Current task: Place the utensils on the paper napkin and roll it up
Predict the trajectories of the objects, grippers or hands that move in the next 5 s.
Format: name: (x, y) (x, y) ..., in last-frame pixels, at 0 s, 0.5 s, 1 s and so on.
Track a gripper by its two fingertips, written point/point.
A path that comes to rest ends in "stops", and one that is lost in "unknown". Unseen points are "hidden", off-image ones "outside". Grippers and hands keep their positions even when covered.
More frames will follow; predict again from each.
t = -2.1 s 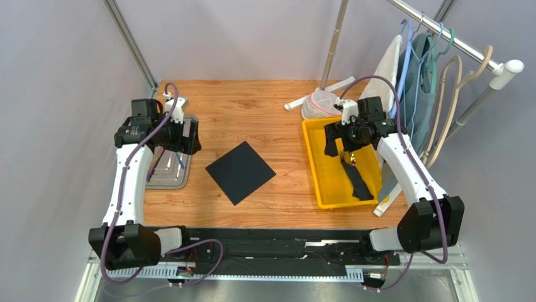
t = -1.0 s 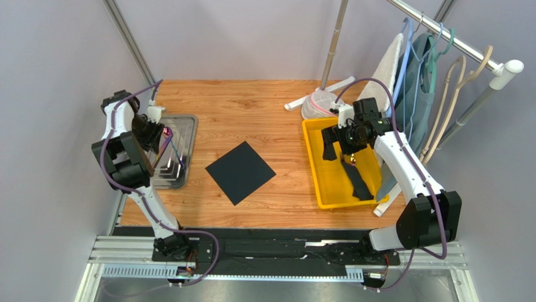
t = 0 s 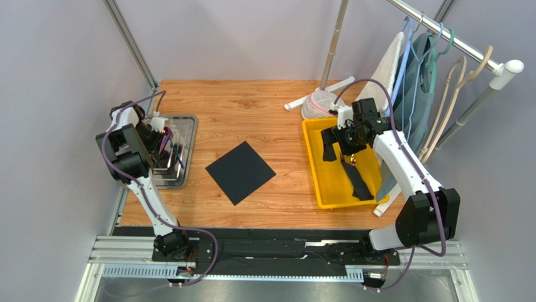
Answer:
iridescent knife: (162, 151) (162, 148) (168, 144) (206, 147) (230, 163) (234, 163) (235, 161) stops
robot's left gripper: (154, 160)/(158, 161) (156, 160)/(156, 160) (163, 146)/(163, 146) (210, 149)/(210, 149) (233, 159)/(233, 159) (237, 161)/(237, 161) (239, 160)/(239, 160) (239, 163)/(239, 163) (238, 163)/(239, 163) (235, 160)/(242, 161) (214, 128)/(237, 128)

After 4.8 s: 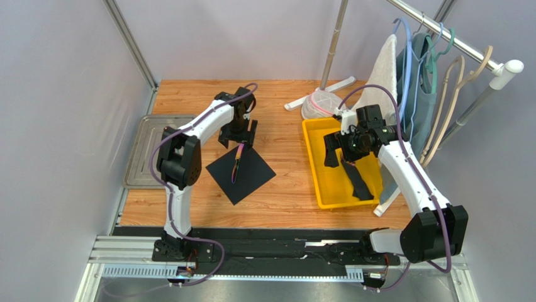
iridescent spoon: hidden (175, 146) (176, 146) (176, 147) (175, 149) (190, 145) (231, 160) (236, 160) (238, 160) (239, 161) (243, 158)
robot's left gripper: (229, 147)/(248, 150) (160, 131)/(180, 122) (160, 146)/(171, 141) (172, 145)/(178, 143) (173, 144)/(173, 144) (187, 136)/(187, 136) (236, 150)/(236, 150) (241, 155)/(241, 155) stops

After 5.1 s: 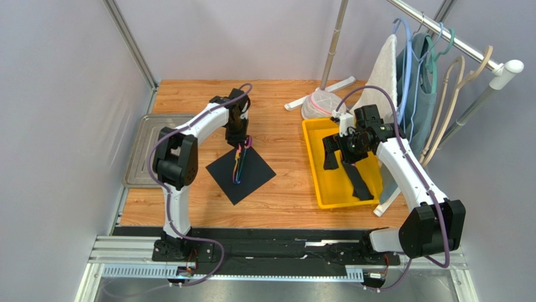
black paper napkin: (240, 172) (240, 172) (240, 172) (240, 172) (243, 172) (246, 172) (251, 173) stops
robot's left gripper: (240, 148)/(244, 148) (209, 117)/(229, 127) (208, 151)/(221, 169) (219, 162)/(225, 184) (228, 171)/(229, 192) (239, 189)/(237, 199) (243, 202)/(241, 208) (246, 205)/(245, 209) (248, 204)/(247, 208) (249, 205)/(249, 205) (252, 197)/(252, 197)
robot's right gripper: (325, 168)/(345, 161) (313, 156)/(331, 149) (266, 169)/(275, 165) (255, 179)/(261, 176) (264, 179)/(268, 178) (270, 177)/(273, 176) (274, 177)/(277, 177) (276, 177)/(278, 176) (276, 177)/(278, 176) (277, 177)/(280, 176) (276, 167)/(279, 166)

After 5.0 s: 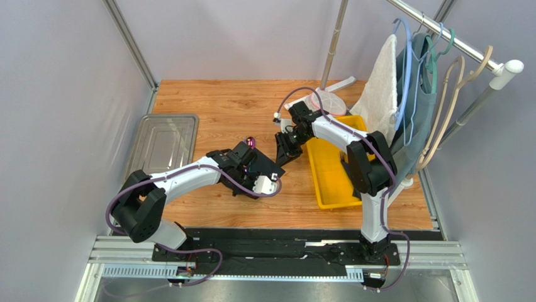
robot's left gripper: (252, 195)/(252, 195) (250, 180)/(250, 180) (251, 173)/(251, 173) (251, 172)/(251, 172) (250, 172)/(250, 172) (239, 156)/(243, 164) (243, 183)/(246, 183) (242, 183)/(246, 182) (240, 185)/(243, 184) stops
robot's right gripper: (276, 166)/(279, 166) (273, 168)/(275, 168) (269, 170)/(271, 170) (263, 177)/(264, 177) (259, 182)/(260, 182) (261, 184)/(261, 184) (262, 183)/(262, 184) (263, 183)/(263, 183) (264, 183)/(264, 183) (254, 182)/(254, 182) (258, 183)/(259, 183)

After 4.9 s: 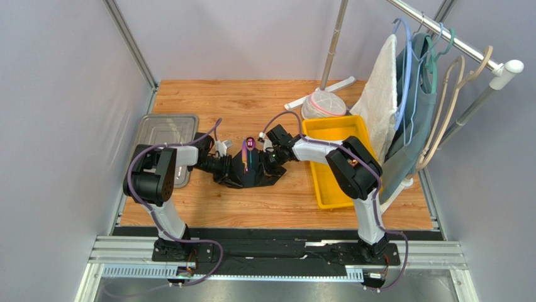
robot's left gripper: (240, 185)/(242, 184) (241, 177)/(243, 176) (248, 171)/(249, 170) stops
robot's right gripper: (256, 184)/(256, 184) (259, 184)/(259, 184) (259, 184)/(259, 184) (259, 184)/(259, 184) (255, 179)/(255, 179) (256, 178)/(257, 178) (261, 168)/(272, 171) (272, 168)/(289, 171) (261, 166)/(271, 171) (263, 168)/(273, 173) (274, 175)/(276, 175)

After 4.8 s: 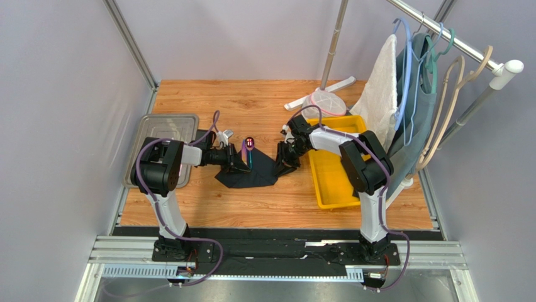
robot's left gripper: (249, 170)/(250, 170) (249, 170)/(250, 170) (249, 170)/(249, 170) (244, 167)/(244, 167) (240, 180)/(241, 180) (240, 182)/(240, 182) (239, 180)/(239, 179) (224, 167)/(227, 163) (230, 157)/(232, 156) (238, 165)/(238, 165) (238, 170)/(238, 170)
robot's right gripper: (273, 174)/(277, 175) (266, 166)/(266, 166) (252, 172)/(252, 172) (252, 174)/(252, 174) (250, 173)/(250, 173) (241, 172)/(241, 172) (240, 175)/(240, 175) (235, 172)/(241, 175) (236, 174)/(239, 175) stops

